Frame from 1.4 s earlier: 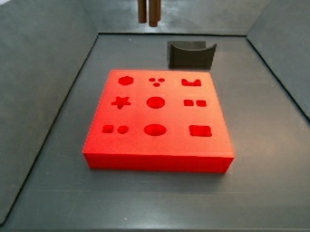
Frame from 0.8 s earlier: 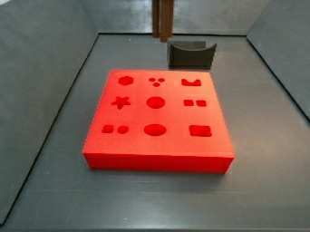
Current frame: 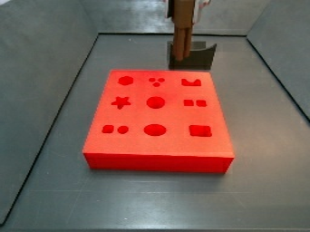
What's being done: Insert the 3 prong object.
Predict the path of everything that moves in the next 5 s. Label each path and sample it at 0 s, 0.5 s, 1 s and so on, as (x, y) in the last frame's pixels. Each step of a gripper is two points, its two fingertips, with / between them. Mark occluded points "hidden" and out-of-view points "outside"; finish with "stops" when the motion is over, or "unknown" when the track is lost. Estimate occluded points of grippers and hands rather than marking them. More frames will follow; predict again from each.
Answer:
brown three-prong peg: (183, 26) (174, 38) (166, 46) (160, 55) (160, 58) (160, 62) (157, 68) (154, 73) (153, 74) stops
gripper: (192, 21)/(172, 17) (181, 36)/(163, 32) (174, 42)/(155, 40) (168, 52)/(150, 49) (163, 54)/(145, 51) (168, 59)/(150, 56) (164, 68)/(147, 65) (161, 73)/(144, 69) stops

